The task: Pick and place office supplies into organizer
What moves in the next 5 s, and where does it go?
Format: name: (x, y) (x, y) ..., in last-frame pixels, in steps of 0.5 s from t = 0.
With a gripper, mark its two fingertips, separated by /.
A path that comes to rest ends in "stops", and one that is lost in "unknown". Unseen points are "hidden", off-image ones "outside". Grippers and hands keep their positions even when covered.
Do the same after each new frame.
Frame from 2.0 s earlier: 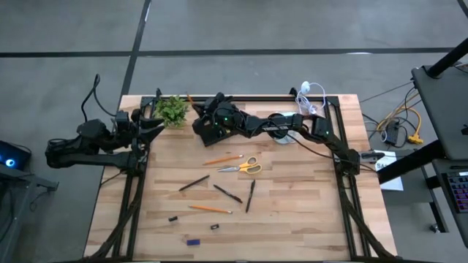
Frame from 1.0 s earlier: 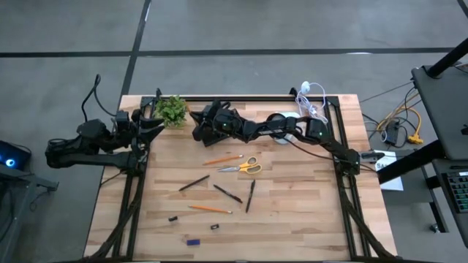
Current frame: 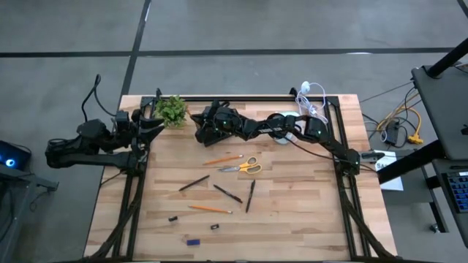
robot's left gripper: (168, 122)/(169, 127) (168, 122)/(169, 127) (168, 122)/(169, 127) (168, 122)/(169, 127) (168, 122)/(169, 127) (168, 122)/(169, 127) (168, 122)/(169, 127) (168, 122)/(169, 127) (168, 122)/(169, 127) (171, 123)/(171, 128) (194, 136)/(194, 140)
robot's right gripper: (191, 116)/(191, 116) (191, 117)/(191, 117) (192, 116)/(192, 116) (193, 118)/(193, 117) (192, 118)/(194, 114) (190, 121)/(192, 117) (218, 121)/(219, 119) (262, 123)/(262, 121) (286, 122)/(286, 120) (287, 123)/(288, 122) (290, 117)/(291, 115)

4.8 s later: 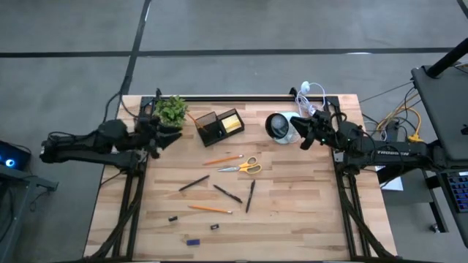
robot's left gripper: (186, 130)/(186, 134) (207, 152)/(208, 155) (204, 167)/(207, 170) (200, 181)/(203, 185) (195, 183)/(199, 187) (196, 177)/(200, 183) (193, 178)/(196, 183) (194, 177)/(197, 182) (194, 178)/(197, 184) stops

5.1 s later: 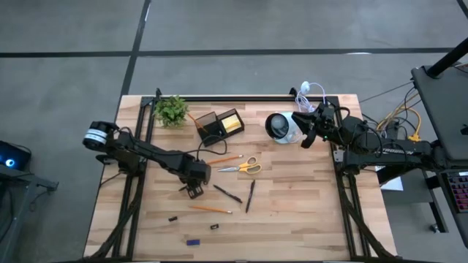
black pen: (194, 183) (194, 183) (194, 184) (192, 185) (192, 184) (200, 177) (207, 169) (214, 160) (218, 143) (220, 124) (216, 110)
robot's left gripper: (193, 181)/(195, 186) (194, 183)/(196, 186) (194, 186)/(194, 186) (194, 185)/(194, 185) (195, 185)/(195, 185) (200, 185)/(200, 185) (210, 174)/(210, 175) (217, 158)/(218, 158) (223, 139)/(224, 140) (223, 119)/(223, 120) (216, 102)/(216, 103)

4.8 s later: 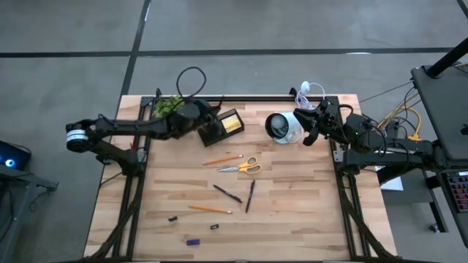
black pen: (218, 110) (213, 110) (209, 111) (208, 114) (208, 117) (208, 119) stops
robot's left gripper: (219, 106)/(219, 106) (212, 100)/(213, 101) (210, 105)/(210, 105) (208, 110)/(209, 110) (208, 110)/(210, 111) (209, 110)/(212, 112) (221, 116)/(222, 119) (223, 130)/(224, 131) (214, 153)/(215, 155) (190, 180)/(192, 183) (179, 202)/(181, 206)

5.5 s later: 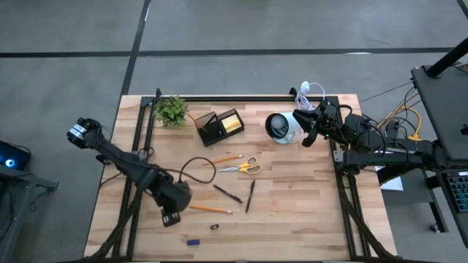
small black pencil sharpener: hidden hidden hidden hidden hidden hidden hidden hidden hidden (200, 188) (209, 169)
robot's left gripper: (173, 207)/(174, 212) (170, 213)/(171, 218) (169, 212)/(171, 221) (171, 214)/(173, 223) (170, 215)/(172, 223) (170, 214)/(172, 221) (172, 218)/(172, 218) (170, 219)/(170, 219) (183, 204)/(183, 204) (198, 186)/(198, 186) (206, 168)/(206, 168)

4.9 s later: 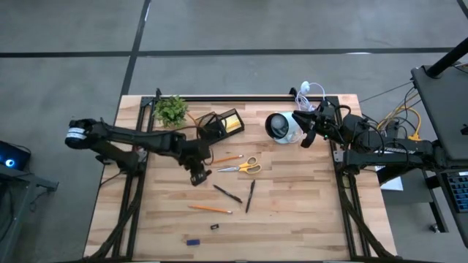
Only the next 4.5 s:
small black pencil sharpener: (208, 172) (213, 156) hidden hidden hidden hidden hidden hidden hidden hidden
robot's left gripper: (205, 171)/(205, 171) (209, 154)/(209, 154) (215, 133)/(215, 133) (215, 130)/(215, 130) (209, 135)/(209, 135) stops

